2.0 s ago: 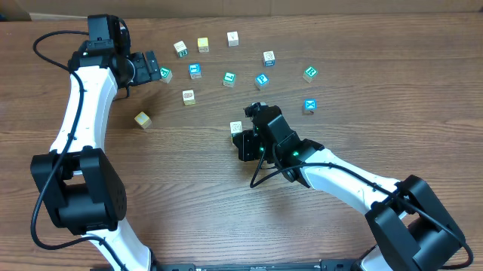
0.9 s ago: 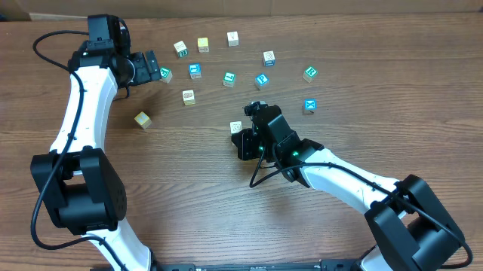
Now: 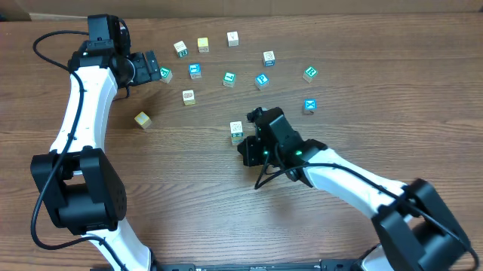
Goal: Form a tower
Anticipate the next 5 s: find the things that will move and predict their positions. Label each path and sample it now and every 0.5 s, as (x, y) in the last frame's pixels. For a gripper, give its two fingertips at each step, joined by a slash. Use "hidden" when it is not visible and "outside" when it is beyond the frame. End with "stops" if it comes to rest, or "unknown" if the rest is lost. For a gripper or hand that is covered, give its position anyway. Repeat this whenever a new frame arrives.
robot's right gripper: (243, 147)/(243, 147) (296, 129)/(302, 130) (303, 104)/(329, 111) (308, 93)/(337, 101) (306, 102)/(330, 103) (305, 106)/(326, 106) (301, 105)/(322, 105) (303, 107)/(317, 106) (304, 107)/(316, 106) (306, 108)/(316, 108) (310, 108)/(320, 108)

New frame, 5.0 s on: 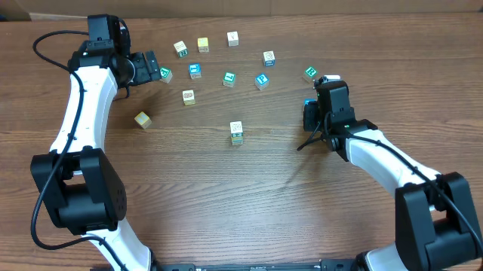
robot's right gripper: (310, 108)/(320, 108) (298, 95)/(328, 94) (299, 102)/(320, 101) (301, 104)/(320, 104) (306, 105)/(317, 105) (309, 106)/(317, 106) (282, 123)/(289, 123) (285, 124)/(293, 124) (308, 123)/(317, 124) (309, 127)/(320, 128) (302, 114)/(329, 116)

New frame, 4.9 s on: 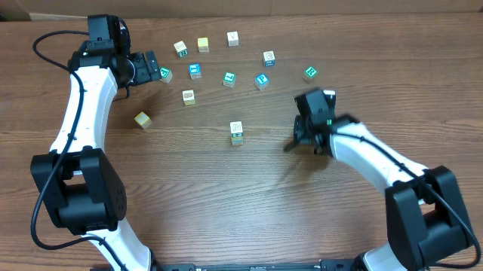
robot's right gripper: (303, 127)/(328, 129) (306, 102)/(344, 108) (303, 122)/(334, 127) (303, 128)/(329, 130) (303, 124)/(326, 126) (303, 121)/(324, 123) (303, 120)/(323, 121) (303, 123)/(322, 125) (305, 125)/(321, 127) stops

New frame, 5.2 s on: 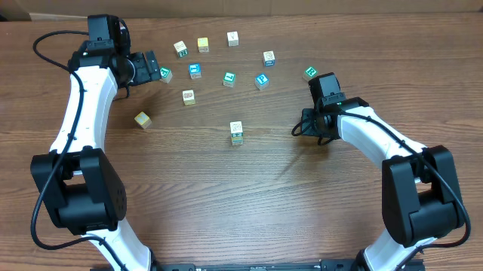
robot's right gripper: (308, 125)/(319, 126) (310, 128)/(319, 129) (308, 93)/(317, 94) (261, 107)/(270, 106) (238, 119)/(247, 118) (236, 118)/(243, 118) (234, 123)/(241, 123) stops

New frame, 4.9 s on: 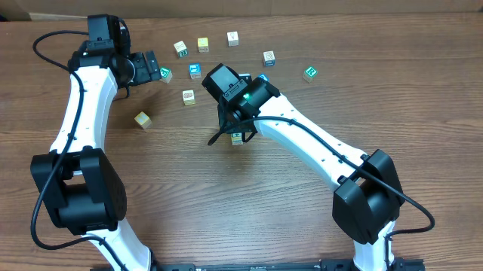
robot's right gripper: (235, 122)/(242, 121) (234, 121)/(241, 121) (234, 122)/(242, 121) (228, 122)/(248, 120) (232, 122)/(244, 122) (233, 121)/(242, 121) (233, 122)/(243, 121) (233, 122)/(242, 121) (230, 122)/(245, 121) (225, 107)/(259, 106) (234, 100)/(273, 100)

